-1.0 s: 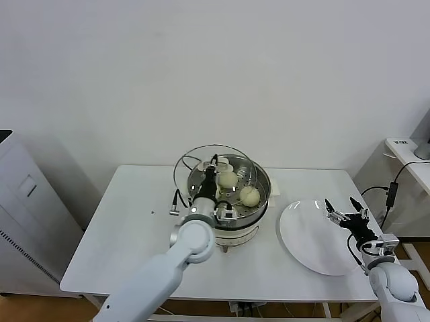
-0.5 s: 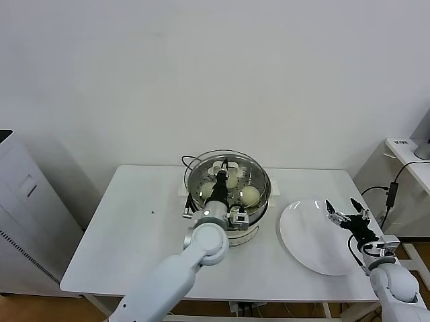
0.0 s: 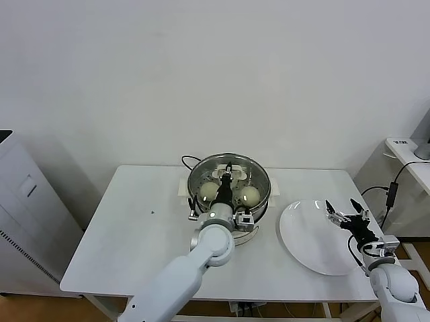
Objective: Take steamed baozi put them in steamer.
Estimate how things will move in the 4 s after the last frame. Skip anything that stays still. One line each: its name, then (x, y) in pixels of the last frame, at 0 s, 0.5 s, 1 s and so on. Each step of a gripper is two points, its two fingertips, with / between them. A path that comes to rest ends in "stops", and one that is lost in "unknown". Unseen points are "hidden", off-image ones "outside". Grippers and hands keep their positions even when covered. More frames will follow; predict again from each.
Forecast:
robot's left gripper: (229, 162)/(229, 164) (228, 166)/(228, 167) (225, 167)/(225, 170) (221, 166)/(227, 182) (205, 146)/(231, 164) (146, 166)/(172, 171) (137, 186)/(162, 188) (136, 195)/(160, 197) (135, 200)/(159, 202)

